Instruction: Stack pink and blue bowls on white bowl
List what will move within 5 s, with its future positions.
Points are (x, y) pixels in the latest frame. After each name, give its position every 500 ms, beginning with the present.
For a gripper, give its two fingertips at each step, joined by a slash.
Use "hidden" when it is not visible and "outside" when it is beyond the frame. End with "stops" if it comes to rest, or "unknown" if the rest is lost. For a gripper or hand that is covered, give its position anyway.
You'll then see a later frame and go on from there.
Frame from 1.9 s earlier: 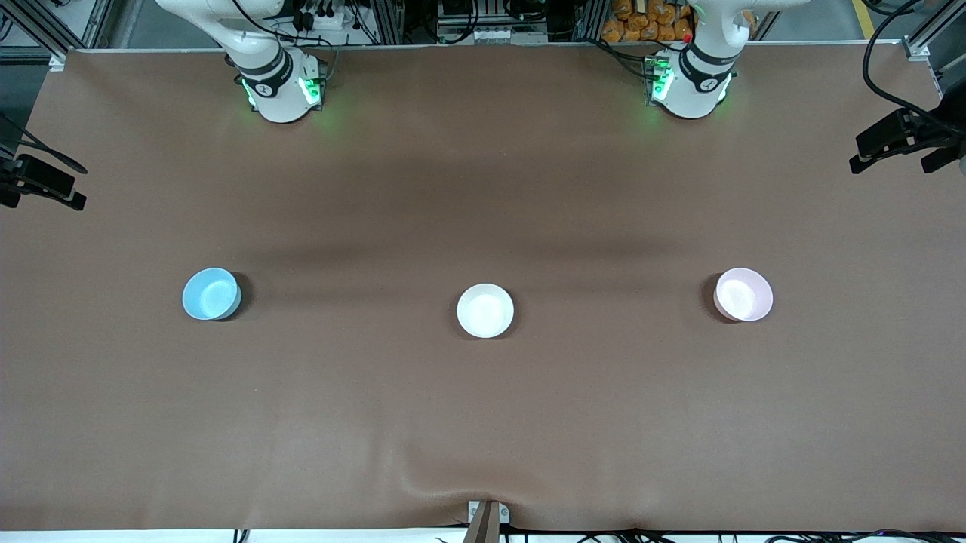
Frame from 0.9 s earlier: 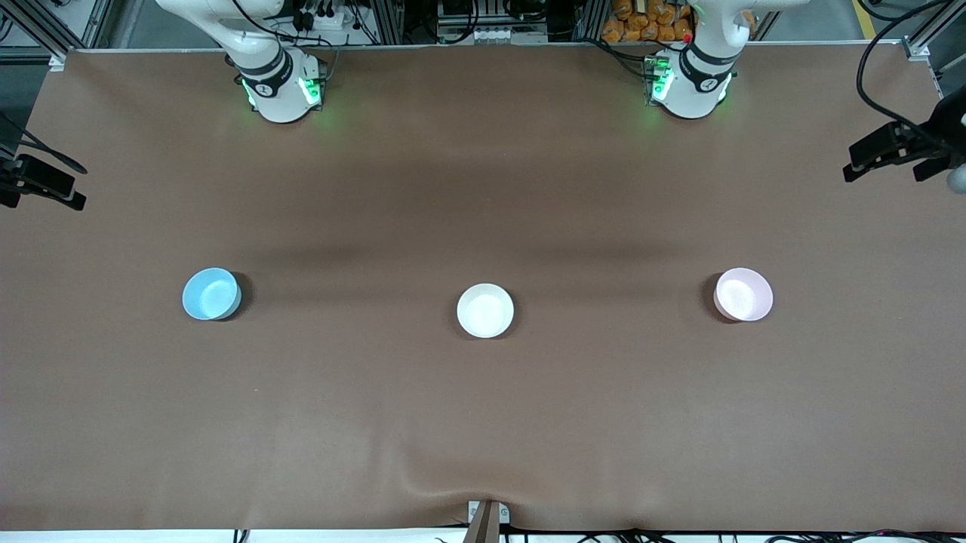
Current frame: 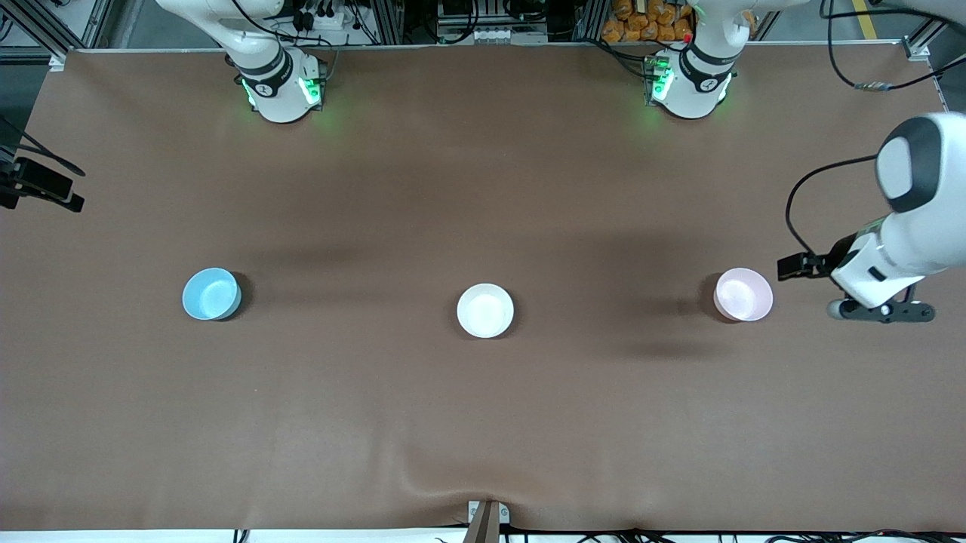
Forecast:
pink bowl: (743, 294) (743, 294) (742, 295) (741, 296) (740, 297) (711, 303) (656, 313) (597, 320) (524, 312) (491, 313) (477, 306)
robot's left gripper: (783, 277)/(834, 278) (765, 296)/(810, 300) (771, 296)/(805, 300) (762, 297)/(787, 301) (766, 299)/(772, 300) (755, 305)/(756, 305) (703, 319)/(704, 319) (621, 319)/(623, 319) (550, 310)/(551, 310) (517, 311)/(518, 310) (502, 302)/(503, 302)
robot's right gripper: (19, 203)/(80, 206) (18, 226)/(72, 234) (43, 248)/(91, 258) (87, 278)/(133, 285) (84, 301)/(126, 308) (117, 309)/(157, 315) (144, 296)/(181, 301) (155, 296)/(192, 301) (159, 294)/(196, 299) (161, 292)/(198, 297) (183, 283)/(204, 286)

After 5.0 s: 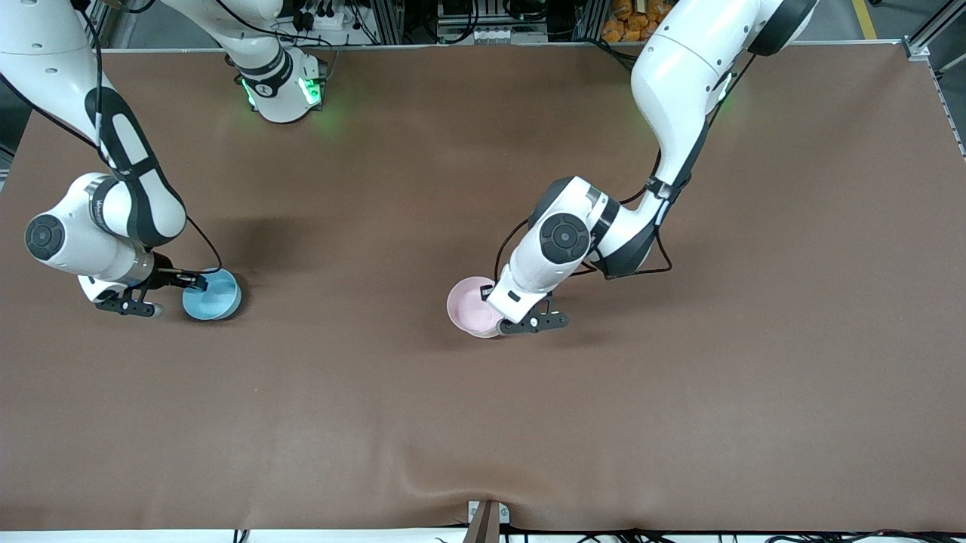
blue bowl: (211, 294) (211, 290) (202, 296) (203, 297) (256, 296) (347, 289) (427, 283) (463, 287) (475, 296) (486, 303) (485, 305)
robot's left gripper: (502, 302)/(503, 302) (508, 304)/(509, 304) (510, 302)/(511, 302) (503, 307)/(515, 305) (503, 316)/(542, 309) (594, 326)/(644, 321) (684, 311)/(744, 309) (740, 249)/(801, 248) (748, 197)/(808, 197) (785, 222)/(846, 220) (785, 233)/(846, 232)
robot's right gripper: (185, 283)/(203, 286) (192, 287)/(193, 288) (180, 294)/(182, 294) (180, 299)/(181, 299) (228, 298)/(230, 298) (327, 290)/(328, 291) (411, 280)/(413, 280) (442, 289)/(443, 289) (457, 302)/(458, 303) (463, 299)/(465, 299) (463, 296)/(470, 297)

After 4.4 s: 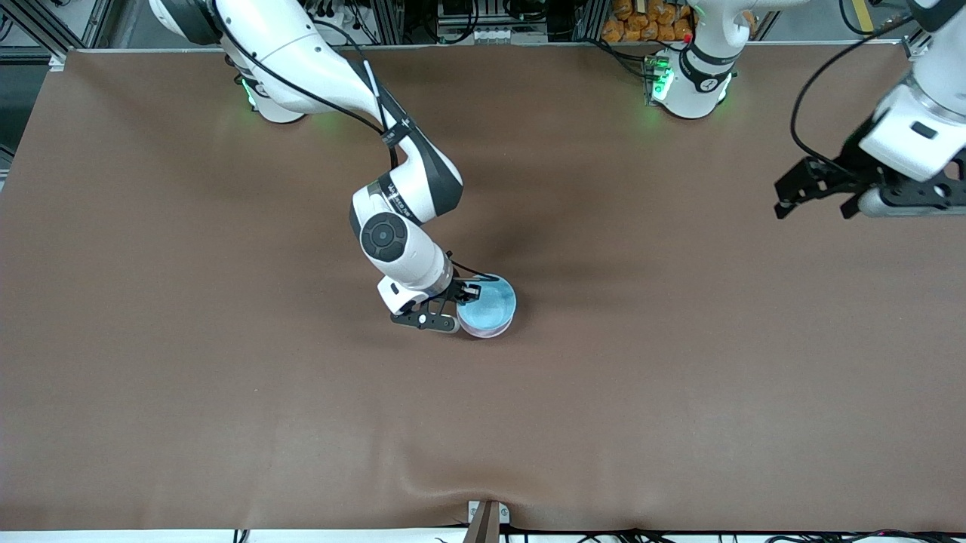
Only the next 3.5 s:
robot's left gripper: (781, 217)/(842, 215) (783, 233)/(844, 232) (790, 230)/(852, 229) (792, 231)/(854, 229) (794, 231)/(855, 229) (855, 228)/(918, 226) (851, 210)/(916, 208) (846, 209)/(911, 208)
robot's right gripper: (462, 300)/(463, 300) (465, 297)/(468, 297) (443, 304)/(474, 308) (328, 315)/(372, 322) (175, 280)/(225, 281) (87, 222)/(142, 222) (63, 208)/(119, 210) (53, 209)/(112, 209)

